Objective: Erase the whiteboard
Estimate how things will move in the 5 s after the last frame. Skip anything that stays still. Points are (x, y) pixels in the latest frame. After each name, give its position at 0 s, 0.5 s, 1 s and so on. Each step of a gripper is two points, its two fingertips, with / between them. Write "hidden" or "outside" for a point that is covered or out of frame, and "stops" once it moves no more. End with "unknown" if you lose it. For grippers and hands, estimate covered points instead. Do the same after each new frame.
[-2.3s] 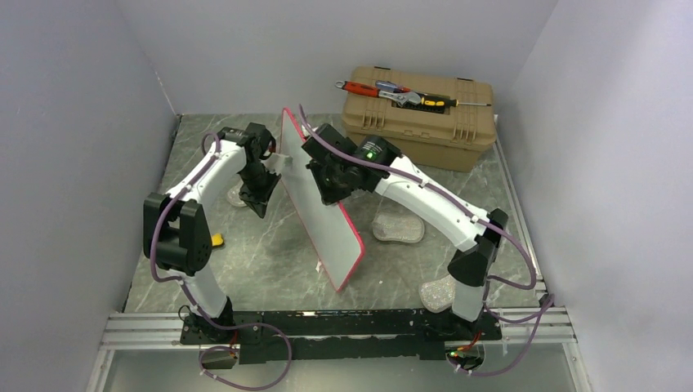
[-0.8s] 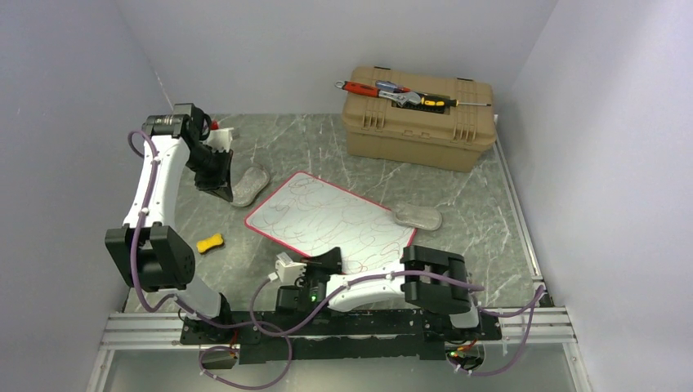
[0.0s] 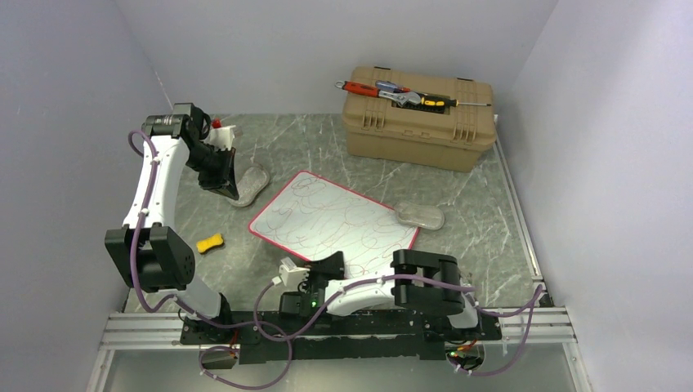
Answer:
red-framed whiteboard: (336, 228) (338, 234) (343, 242) stops
robot's left gripper: (239, 197)/(239, 197) (240, 197)/(240, 197) (242, 197)/(242, 197) (247, 195)/(247, 195) (249, 195)/(249, 195) (238, 195)/(247, 196) (237, 202)/(249, 204) (253, 201)/(253, 201) (258, 202)/(258, 202) (263, 200)/(263, 200) (268, 212)/(268, 212)
robot's right gripper: (338, 255)/(339, 253) (340, 261)/(341, 258) (345, 271)/(348, 263) (307, 291)/(333, 270) (316, 266)/(346, 255) (367, 220)/(398, 223) (385, 211)/(415, 216) (390, 214)/(419, 219) (394, 212)/(423, 216) (402, 213)/(413, 214) (398, 211)/(398, 211)

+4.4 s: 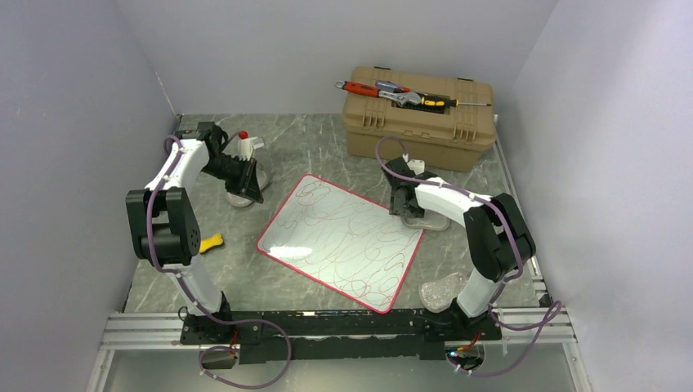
grey eraser sponge: (426, 220) (422, 220) (405, 227) (388, 235) (383, 238) (389, 235) (391, 233) (394, 234) (409, 238) (399, 232) (397, 230)
robot's left gripper: (263, 200)/(263, 200) (266, 212)/(266, 212) (275, 208)/(275, 208) (278, 205)/(278, 205) (282, 210)/(282, 210) (290, 216)/(290, 216) (288, 215)/(288, 215) (281, 211)/(281, 211) (282, 210)/(282, 210) (279, 198)/(280, 198) (281, 199)/(281, 199)
robot's right gripper: (400, 213)/(415, 214) (402, 212)/(402, 212) (368, 232)/(368, 232) (360, 235)/(361, 235) (361, 234)/(361, 234) (372, 225)/(373, 225) (352, 216)/(382, 219) (367, 232)/(381, 231) (388, 236)/(388, 237) (375, 226)/(375, 226) (372, 221)/(382, 225)

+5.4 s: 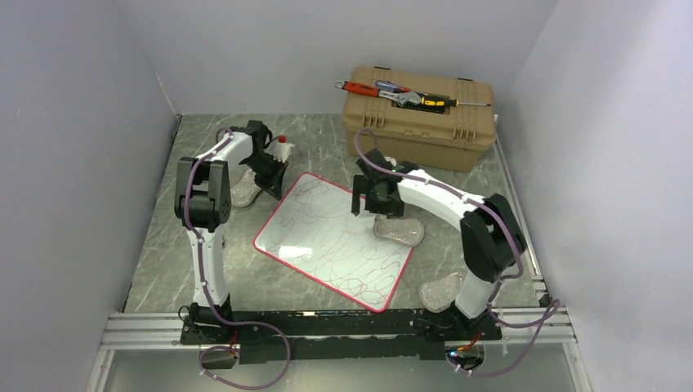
red-framed whiteboard: (338, 240) (338, 240) (338, 240) (339, 241) (342, 243) (342, 243) (342, 243) (344, 244) (349, 247) stops
grey eraser sponge: (398, 230) (405, 230) (395, 223) (381, 217) (382, 219) (382, 218) (409, 236) (364, 212) (355, 209) stops
robot's left gripper: (281, 199)/(281, 199) (281, 199)/(281, 199) (282, 201)/(282, 201) (283, 202)/(283, 202) (285, 204)/(285, 204) (285, 204)/(285, 204) (285, 205)/(285, 205) (286, 206)/(286, 206) (289, 210)/(289, 210) (291, 212)/(292, 212) (291, 214)/(293, 215)
robot's right gripper: (359, 213)/(388, 216) (382, 227)/(383, 227) (385, 229)/(385, 229) (354, 206)/(354, 206) (352, 205)/(352, 205) (368, 212)/(368, 212) (388, 231)/(389, 231) (354, 216)/(354, 216) (332, 207)/(332, 207) stops

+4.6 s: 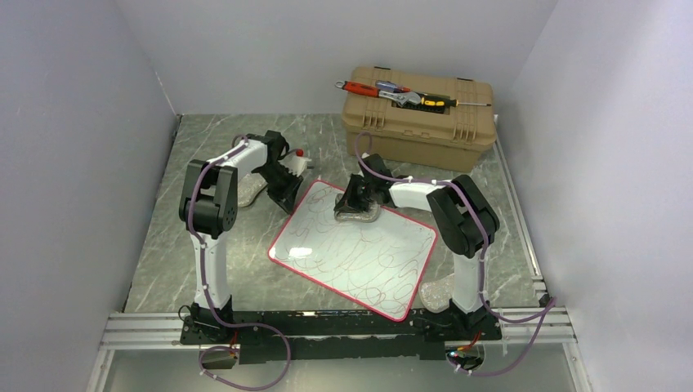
grey eraser sponge: (357, 210) (357, 210) (372, 221) (381, 221) (358, 201) (345, 190) (352, 192) (359, 196) (354, 198) (338, 200) (345, 214)
robot's right gripper: (336, 210)/(336, 210) (336, 210)/(336, 210) (351, 220)/(352, 220) (360, 217)/(360, 218) (336, 197)/(336, 197) (327, 186)/(327, 186) (338, 192)/(338, 192) (357, 202)/(357, 202) (313, 201)/(314, 201) (337, 219)/(337, 219) (341, 228)/(341, 228)

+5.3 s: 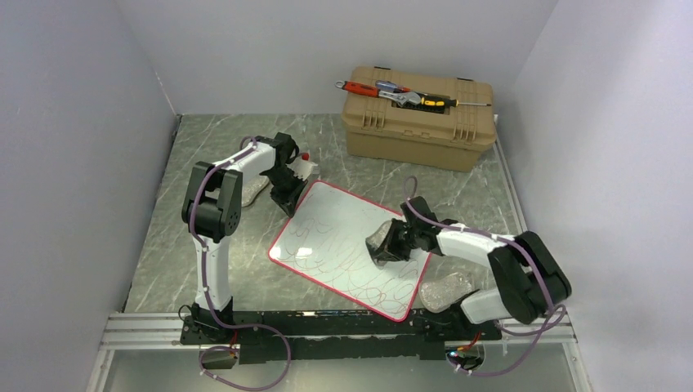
grey eraser sponge: (384, 243) (393, 264) (365, 256) (359, 248) (370, 244) (354, 228) (373, 231) (359, 238) (360, 255) (357, 264) (367, 282)
robot's right gripper: (374, 257)/(375, 257) (387, 272)/(387, 272) (322, 248)/(323, 248) (359, 255)/(359, 255) (324, 232)/(324, 232) (358, 229)/(358, 229) (362, 230)/(362, 230) (320, 232)/(320, 232) (357, 266)/(357, 266) (312, 259)/(312, 259) (352, 286)/(352, 286)

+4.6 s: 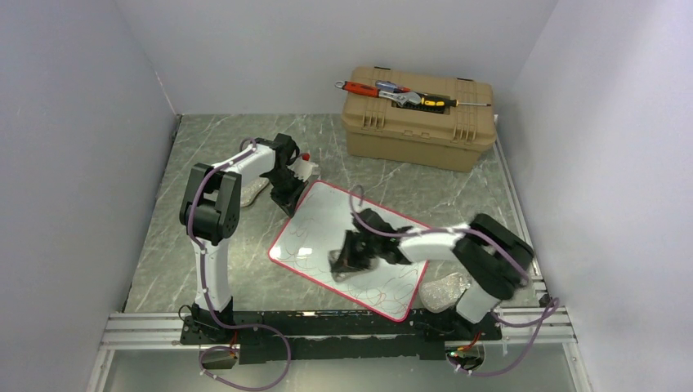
red-framed whiteboard: (353, 249) (354, 252) (356, 252) (356, 253) (355, 254) (354, 254) (349, 253) (335, 241) (331, 233) (334, 235) (336, 235)
grey eraser sponge: (352, 264) (363, 281) (344, 268) (380, 266) (416, 264) (444, 263) (448, 263) (428, 249) (402, 235) (351, 245) (342, 233)
robot's left gripper: (293, 217)/(293, 217) (295, 217)/(295, 217) (299, 220)/(299, 220) (300, 221)/(300, 221) (297, 219)/(297, 219) (294, 218)/(294, 218) (291, 217)/(291, 217) (272, 208)/(272, 208) stops
robot's right gripper: (333, 270)/(333, 270) (334, 284)/(334, 284) (334, 284)/(334, 284) (322, 279)/(322, 279) (368, 244)/(368, 244) (427, 259)/(427, 259) (427, 267)/(427, 267) (406, 247)/(406, 247) (386, 227)/(386, 227) (318, 246)/(318, 246) (292, 242)/(292, 242)

